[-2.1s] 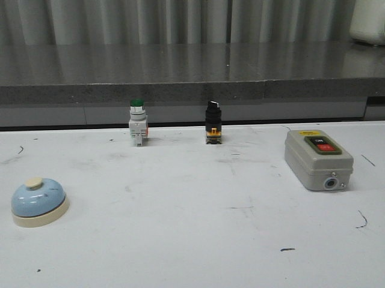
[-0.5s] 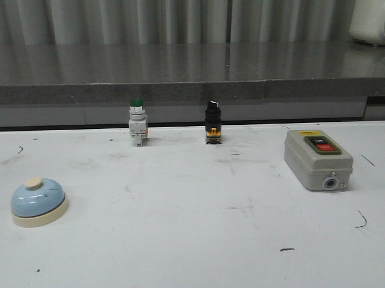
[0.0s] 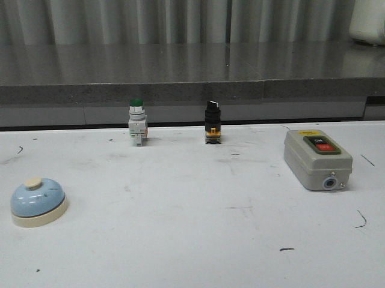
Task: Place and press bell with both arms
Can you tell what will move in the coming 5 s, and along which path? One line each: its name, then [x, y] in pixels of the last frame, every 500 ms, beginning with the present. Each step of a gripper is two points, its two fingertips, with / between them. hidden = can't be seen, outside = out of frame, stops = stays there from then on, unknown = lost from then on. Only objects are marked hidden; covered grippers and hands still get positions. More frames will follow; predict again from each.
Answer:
blue bell with cream base: [40, 203] [40, 203] [40, 203] [39, 203] [67, 190] [115, 170] [163, 174] [169, 175] stops
robot's left gripper: outside outside outside/[0, 112] [15, 181]/[59, 189] [24, 208]/[56, 215] [84, 169]/[111, 177] [157, 173]/[182, 183] [145, 152]/[179, 164] [14, 128]/[21, 129] outside outside

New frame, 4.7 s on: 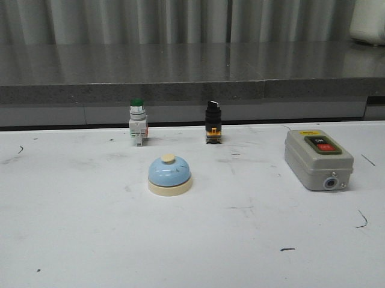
robot's right gripper: outside outside [257, 87]/[257, 87] [165, 125]/[165, 125] [163, 147]/[163, 147] [188, 62]/[188, 62] outside outside stops

